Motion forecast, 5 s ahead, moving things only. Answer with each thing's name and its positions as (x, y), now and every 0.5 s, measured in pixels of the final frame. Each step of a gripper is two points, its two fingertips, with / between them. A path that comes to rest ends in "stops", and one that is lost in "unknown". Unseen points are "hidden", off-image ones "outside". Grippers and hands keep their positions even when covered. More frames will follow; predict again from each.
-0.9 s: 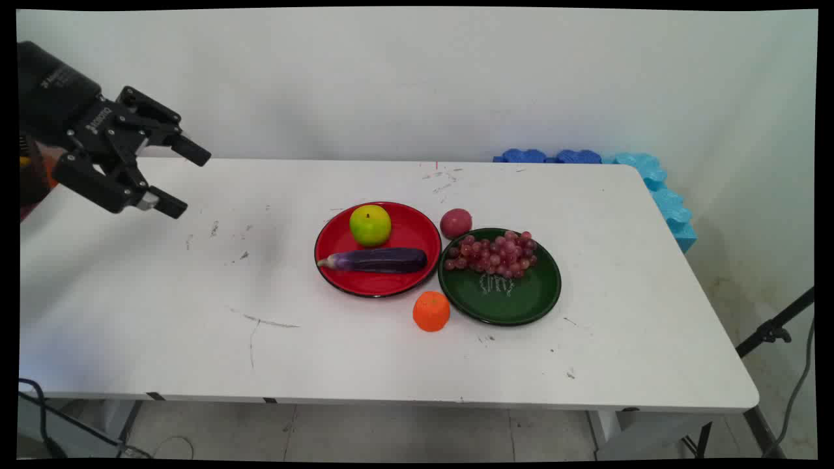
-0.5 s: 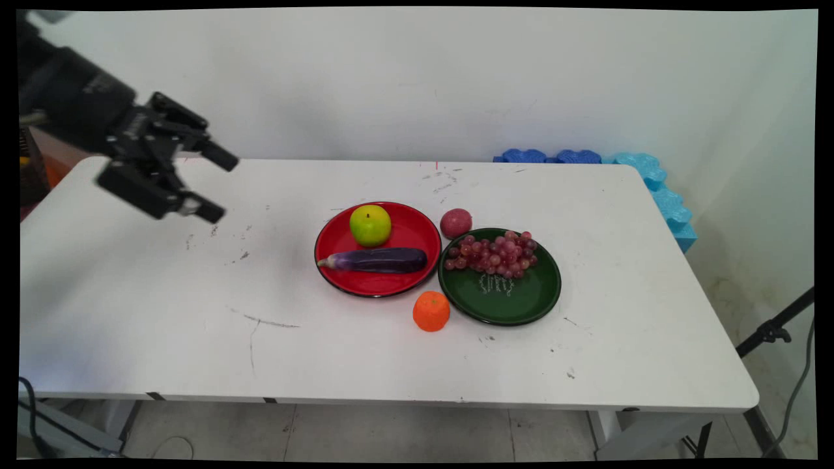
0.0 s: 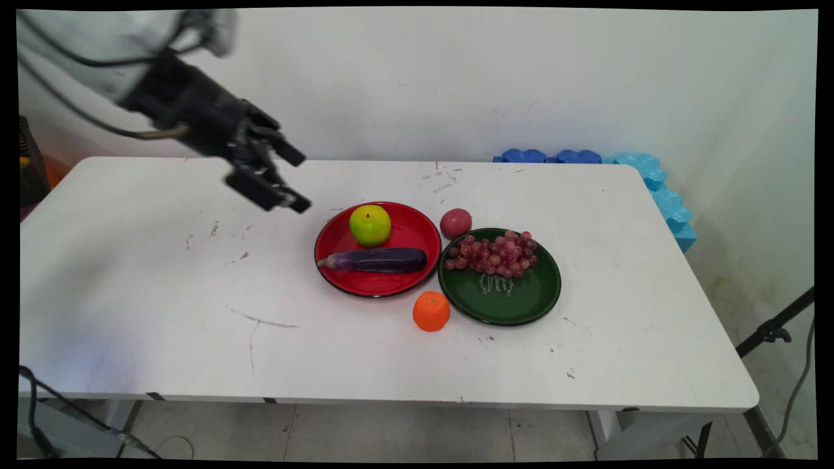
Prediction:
purple eggplant: (375, 261) (375, 261) (375, 261) (375, 261) (374, 261) (371, 259) (373, 254) (377, 268) (382, 316) (388, 340) (396, 354)
black robot gripper: (306, 207)/(302, 162) (358, 223)/(350, 180) (378, 247)/(375, 210) (393, 270)/(394, 237) (392, 272)/(395, 249) (387, 268)/(391, 247) (388, 260)/(393, 238) (388, 274)/(395, 251) (390, 329)/(397, 304) (396, 356)/(402, 330) (404, 370)/(408, 343)

